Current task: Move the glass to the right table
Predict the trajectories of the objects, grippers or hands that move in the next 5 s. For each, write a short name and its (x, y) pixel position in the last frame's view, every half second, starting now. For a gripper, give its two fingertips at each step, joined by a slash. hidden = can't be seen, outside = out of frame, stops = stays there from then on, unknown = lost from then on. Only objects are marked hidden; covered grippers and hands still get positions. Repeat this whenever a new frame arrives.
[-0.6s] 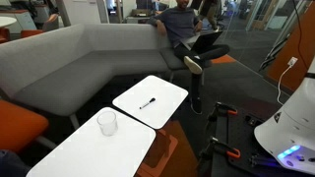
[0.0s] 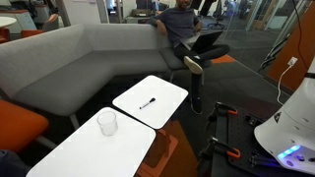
clear drinking glass: (107, 123) (107, 123) (107, 123) (107, 123) (107, 123) (107, 123) (106, 123) (102, 125) (98, 123) (96, 118) (110, 113)
gripper: (201, 15)/(193, 8) (176, 27)/(163, 25) (141, 60)/(125, 65) (125, 79)/(108, 84) (120, 101)/(103, 108) (121, 109)/(103, 116) (123, 114)/(109, 121) (112, 118)/(107, 120) (109, 120)/(108, 120) (104, 113)/(103, 113) (113, 113)/(112, 113)

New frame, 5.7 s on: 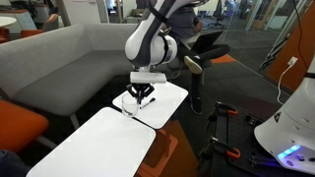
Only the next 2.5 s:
clear drinking glass: (130, 105) (141, 107) (144, 108) (142, 109) stops
gripper: (139, 103)/(138, 103) (150, 105)/(149, 105) (152, 106)/(152, 106) (150, 106)/(150, 106) (151, 108)/(150, 108) (154, 107)/(146, 107)

